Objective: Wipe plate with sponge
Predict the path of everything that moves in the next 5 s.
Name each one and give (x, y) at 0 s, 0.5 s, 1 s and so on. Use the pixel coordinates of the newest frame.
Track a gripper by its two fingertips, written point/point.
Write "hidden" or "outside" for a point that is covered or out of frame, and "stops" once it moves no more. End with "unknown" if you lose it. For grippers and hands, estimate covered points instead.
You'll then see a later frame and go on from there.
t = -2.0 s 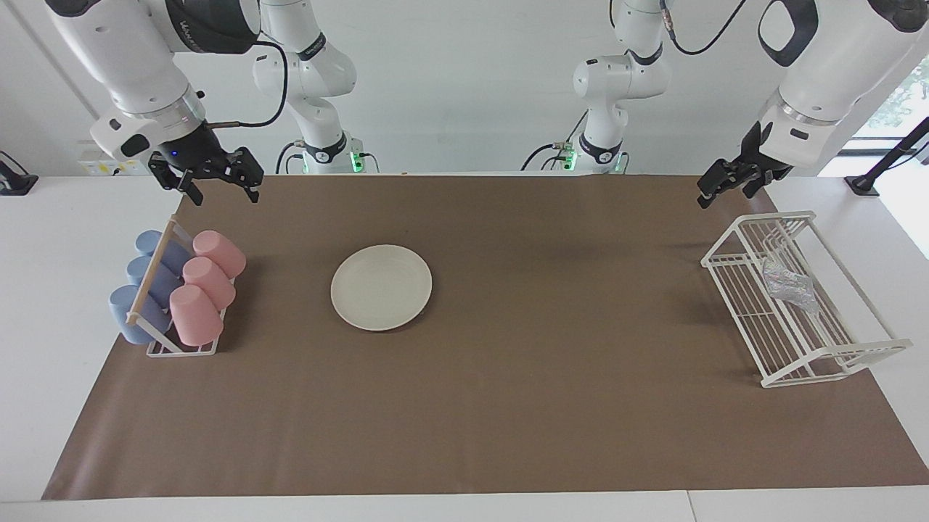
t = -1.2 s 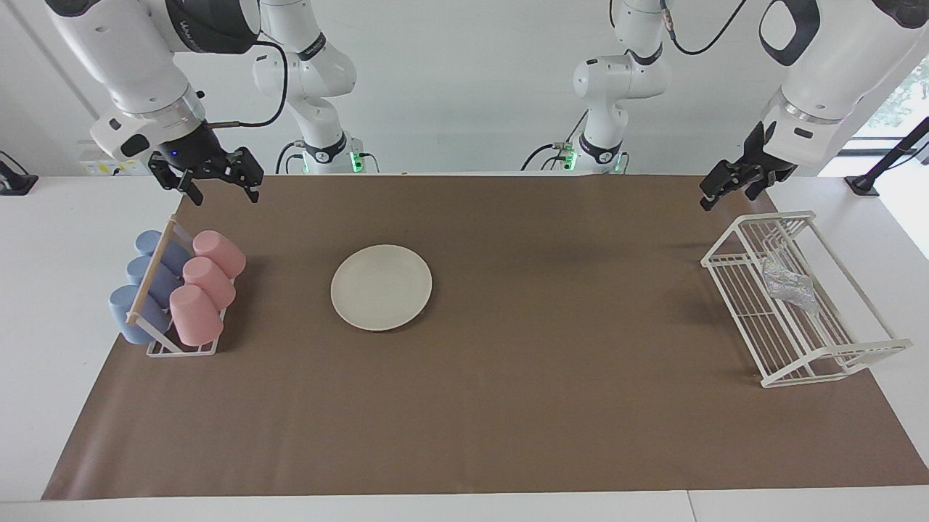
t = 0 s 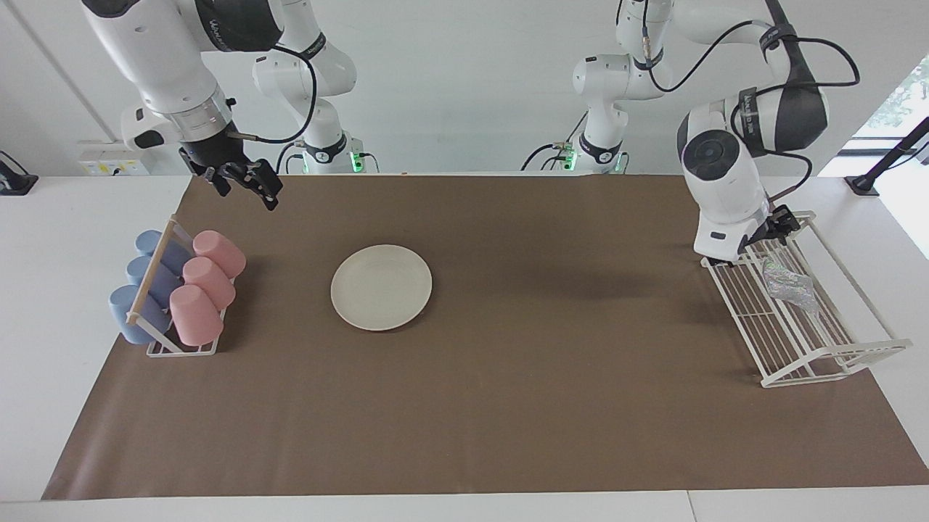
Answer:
silver mesh sponge: (788, 284) (788, 284) (790, 287) (799, 293) (798, 266) (731, 241) (668, 222) (602, 209) (542, 205) (518, 206) (515, 206)
robot's left gripper: (733, 261)/(782, 241) (751, 291)/(799, 273) (761, 292)/(791, 282) (780, 288)/(784, 286) (796, 257)/(799, 256) (728, 231)/(730, 230) (680, 214)/(681, 214) (614, 199)/(614, 200) (555, 198)/(555, 200) (531, 199)/(531, 200) (530, 200)/(529, 201)
robot's right gripper: (228, 194)/(272, 207) (282, 184)/(317, 208) (325, 185)/(345, 215) (349, 189)/(364, 220) (376, 197)/(391, 228) (395, 204)/(409, 236) (406, 202)/(420, 234) (427, 206)/(436, 237) (457, 199)/(464, 231) (476, 189)/(484, 222) (491, 179)/(502, 211)

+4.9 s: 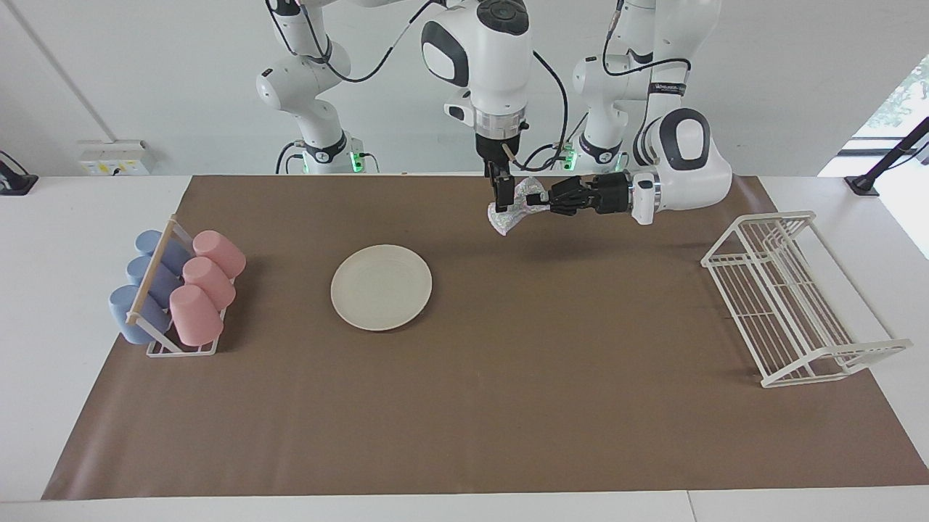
silver mesh sponge: (515, 206) (515, 206) (515, 206) (515, 206) (515, 208) (516, 208) (510, 213) (488, 224) (459, 239) (426, 256) (397, 271)
robot's left gripper: (530, 200)/(529, 201) (530, 200)/(529, 201) (529, 200)/(529, 201) (529, 200)/(529, 201) (530, 200)/(530, 201) (530, 200)/(530, 201) (536, 190)/(534, 207) (541, 190)/(539, 209) (571, 198)/(577, 215) (612, 205)/(638, 214) (645, 201)/(678, 206)
robot's right gripper: (491, 179)/(501, 211) (499, 180)/(510, 211) (507, 187)/(517, 217) (511, 194)/(521, 223) (514, 204)/(519, 220) (515, 207)/(518, 217) (515, 208)/(518, 218) (489, 226)/(491, 230) (430, 249)/(434, 251) (408, 266)/(412, 268) (401, 269)/(405, 270)

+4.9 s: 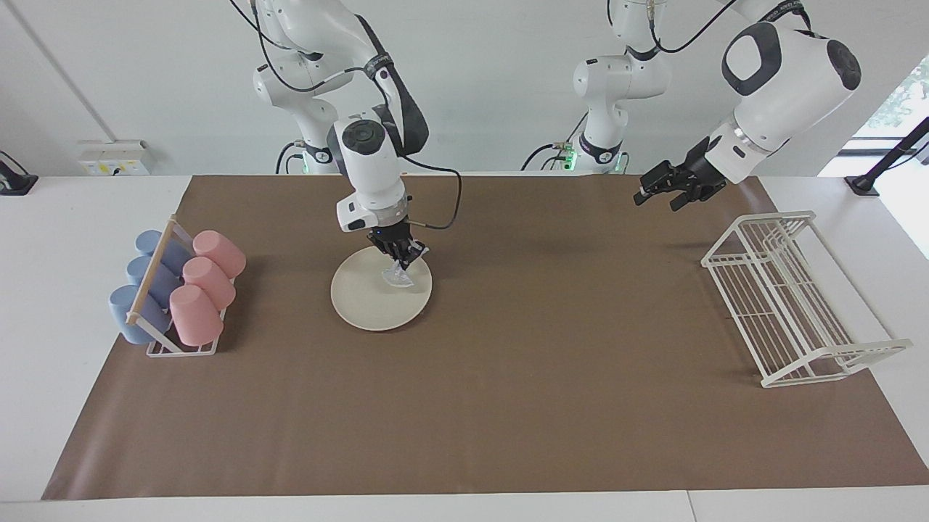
silver mesh sponge: (402, 268) (383, 280) (364, 291) (363, 294) (386, 286) (380, 288) (370, 293) (396, 284) (417, 270) (445, 246) (481, 215)
robot's right gripper: (401, 267)/(405, 269) (394, 271)/(398, 272) (382, 289)/(385, 290) (357, 297)/(360, 298) (399, 283)/(402, 285) (389, 287)/(392, 289) (363, 296)/(366, 298) (406, 281)/(409, 284) (412, 278)/(415, 280) (440, 248)/(442, 252) (484, 214)/(485, 218)

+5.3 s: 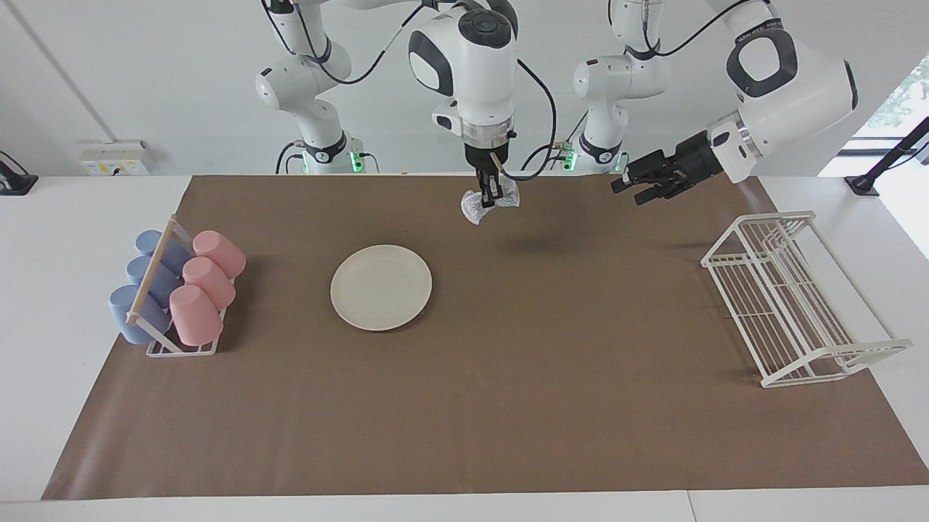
silver mesh sponge: (489, 199) (486, 194) (486, 194) (488, 196) (488, 196) (493, 198) (514, 204) (534, 211) (573, 219) (654, 228) (734, 239)
robot's left gripper: (615, 187)/(636, 199) (570, 180)/(578, 199) (515, 173)/(520, 192) (500, 174)/(504, 189) (500, 183)/(501, 184) (501, 183)/(502, 185) (503, 184)/(503, 185) (525, 190)/(525, 191) (573, 204)/(574, 204) (650, 210)/(653, 210) (733, 219)/(736, 218)
robot's right gripper: (487, 202)/(489, 206) (484, 198)/(485, 202) (484, 198)/(486, 202) (485, 198)/(487, 202) (486, 198)/(487, 202) (487, 199)/(488, 204) (476, 196)/(485, 220) (415, 211)/(440, 242) (295, 214)/(337, 232) (211, 202)/(262, 209) (219, 205)/(271, 204)

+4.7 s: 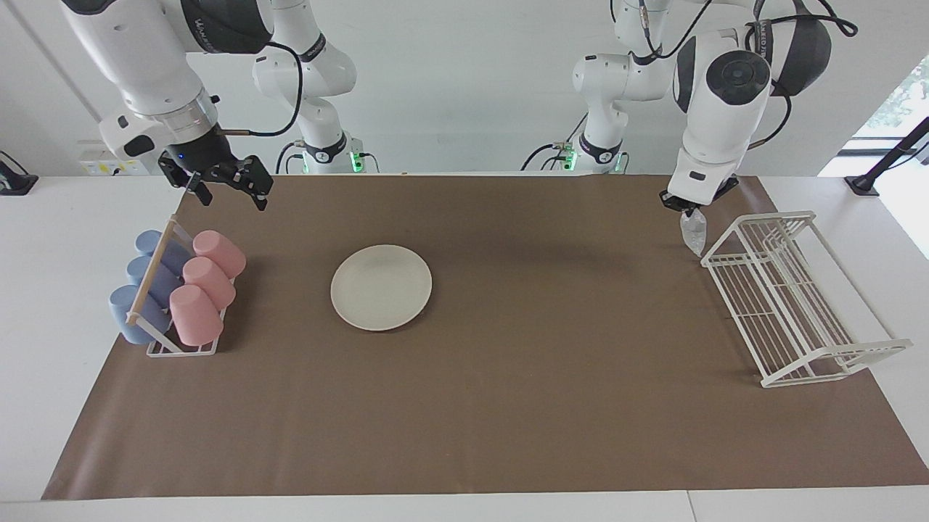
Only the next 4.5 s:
silver mesh sponge: (694, 229) (768, 248) (793, 285) (799, 292) stops
robot's left gripper: (688, 211)/(691, 211) (758, 233)/(762, 232) (777, 268)/(780, 267) (786, 281)/(789, 279) (777, 288)/(788, 282) (758, 298)/(798, 276) (744, 287)/(789, 262) (736, 237)/(772, 217) (695, 187)/(736, 175) (687, 192)/(729, 184)
robot's right gripper: (210, 202)/(262, 207) (217, 208)/(270, 204) (205, 209)/(259, 204) (206, 209)/(259, 204) (205, 207)/(258, 203) stops

